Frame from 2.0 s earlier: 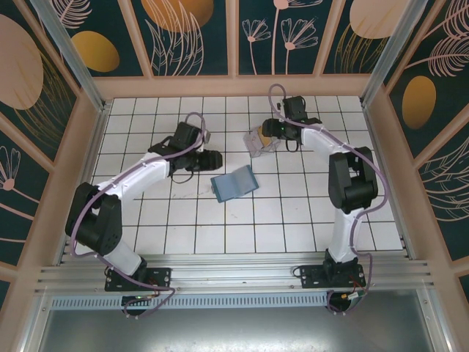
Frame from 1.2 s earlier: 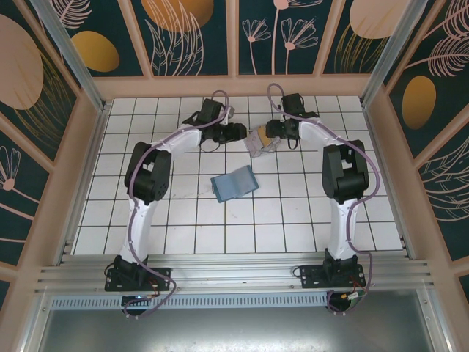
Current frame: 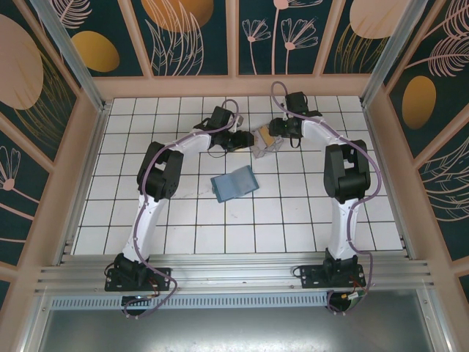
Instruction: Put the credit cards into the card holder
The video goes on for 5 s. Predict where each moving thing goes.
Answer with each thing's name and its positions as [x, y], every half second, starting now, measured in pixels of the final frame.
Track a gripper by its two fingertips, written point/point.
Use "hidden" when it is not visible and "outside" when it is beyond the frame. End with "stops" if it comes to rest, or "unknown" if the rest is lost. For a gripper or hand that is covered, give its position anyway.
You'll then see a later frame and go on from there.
white patterned credit card: [276, 135] [276, 135] [277, 135] [277, 134] [278, 134] [279, 133] [280, 132] [278, 125] [267, 134] [249, 164] [240, 180]
robot's left gripper: [244, 145]/[253, 143] [244, 146]/[253, 143] [245, 146]/[253, 143] [246, 146]/[254, 143] [246, 146]/[254, 143] [246, 146]/[253, 143] [246, 146]/[253, 143] [246, 146]/[253, 143] [239, 137]/[249, 135] [213, 170]/[219, 169] [205, 185]/[210, 184]
robot's right gripper: [274, 131]/[287, 131] [274, 128]/[286, 129] [272, 128]/[285, 129] [274, 130]/[285, 131] [275, 130]/[286, 130] [278, 126]/[288, 127] [281, 125]/[282, 125] [279, 122]/[279, 122] [274, 122]/[274, 122] [247, 168]/[247, 168] [242, 177]/[242, 177]

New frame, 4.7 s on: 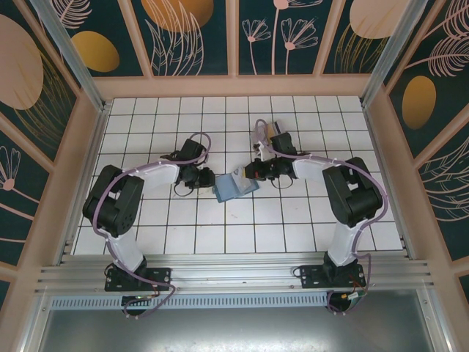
blue card holder: [234, 183] [235, 184] [235, 185] [234, 184] [235, 184] [234, 185] [234, 185] [238, 186] [243, 184] stops
robot's left gripper: [206, 183]/[212, 182] [206, 185]/[211, 184] [206, 185]/[210, 185] [206, 185]/[210, 184] [207, 185]/[210, 184] [207, 185]/[211, 184] [207, 185]/[210, 185] [207, 185]/[210, 184] [208, 185]/[212, 184] [220, 185]/[231, 184] [217, 186]/[224, 185]

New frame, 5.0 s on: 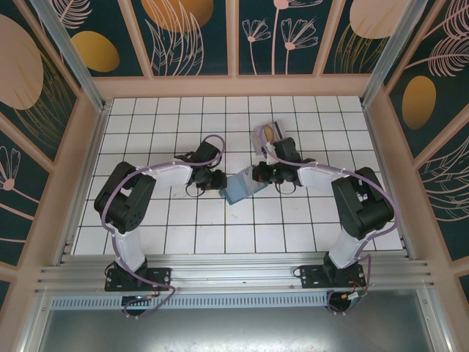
blue card holder: [245, 184] [244, 185] [243, 185] [243, 188] [242, 191] [241, 193] stops
white patterned credit card: [250, 180] [249, 181] [248, 181] [247, 183] [245, 186] [245, 189] [245, 192] [242, 192] stops
robot's right gripper: [253, 176]/[253, 176] [247, 174]/[247, 174] [249, 178]/[249, 178] [247, 179]/[247, 179] [248, 182]/[248, 182] [247, 191]/[247, 191] [246, 188]/[247, 188] [242, 188]/[242, 188] [241, 189]/[241, 189] [238, 189]/[240, 190] [237, 190]/[245, 191]

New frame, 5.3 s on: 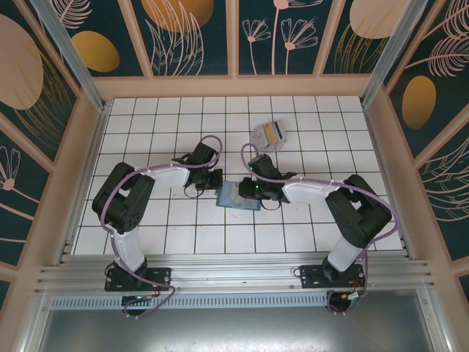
blue card holder: [239, 196] [237, 197] [237, 197] [239, 198] [240, 199] [231, 194] [234, 184] stops
white patterned credit card: [239, 194] [234, 195] [231, 196] [231, 196] [232, 197] [227, 198] [238, 189] [242, 187] stops
robot's left gripper: [220, 185]/[220, 185] [220, 185]/[220, 185] [220, 185]/[220, 185] [215, 184]/[223, 183] [218, 163]/[225, 163] [223, 179]/[226, 179] [215, 196]/[221, 195] [213, 178]/[222, 177] [234, 133]/[243, 132] [250, 134]/[259, 133] [251, 139]/[259, 138]
robot's right gripper: [241, 191]/[246, 191] [239, 195]/[240, 195] [234, 194]/[238, 195] [239, 180]/[246, 181] [244, 216]/[249, 216] [249, 193]/[253, 194] [227, 163]/[231, 164] [232, 156]/[239, 157] [273, 125]/[284, 127] [276, 129]/[290, 131] [276, 129]/[290, 131]

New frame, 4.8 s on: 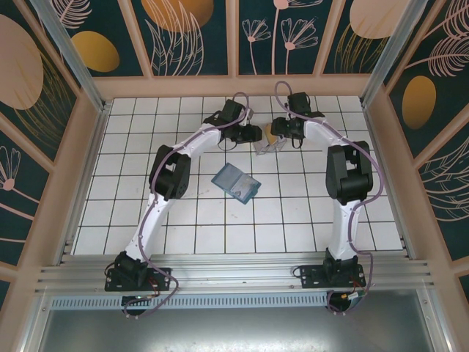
blue card holder: [236, 183] [236, 183] [236, 183] [236, 183] [236, 183] [236, 183] [236, 183] [236, 183] [236, 183] [237, 181] [242, 175]
white patterned credit card: [243, 188] [243, 188] [243, 188] [243, 188] [243, 188] [243, 188] [243, 188] [243, 188] [243, 188] [244, 185] [249, 172]
white credit card with black stripe: [278, 132] [278, 132] [278, 133] [278, 133] [278, 133] [279, 132] [278, 130] [271, 137] [253, 178] [246, 198] [255, 187]
robot's left gripper: [252, 138]/[260, 137] [250, 142]/[257, 141] [250, 142]/[257, 141] [250, 142]/[257, 141] [250, 142]/[257, 141] [250, 142]/[257, 141] [250, 142]/[257, 141] [245, 142]/[255, 140] [224, 143]/[235, 142] [223, 158]/[232, 158] [215, 174]/[224, 173]
robot's right gripper: [276, 130]/[290, 132] [275, 130]/[290, 131] [275, 131]/[289, 133] [275, 131]/[289, 132] [278, 127]/[291, 129] [279, 127]/[284, 127] [280, 123]/[280, 123] [275, 129]/[275, 129] [249, 177]/[249, 177] [249, 194]/[249, 194] [258, 184]/[258, 184]

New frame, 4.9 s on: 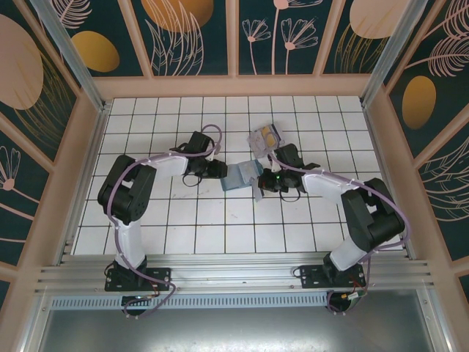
white credit card with black stripe: [256, 188] [251, 182] [246, 176] [241, 172] [236, 172] [231, 175] stops
robot's right gripper: [259, 184]/[260, 185] [253, 171]/[253, 171] [246, 170]/[247, 170] [242, 167]/[242, 167] [239, 168]/[239, 168] [231, 171]/[231, 172] [233, 173]/[240, 174] [240, 174]/[241, 174] [234, 177]/[235, 177] [249, 170]/[251, 170] [261, 178]/[265, 179]

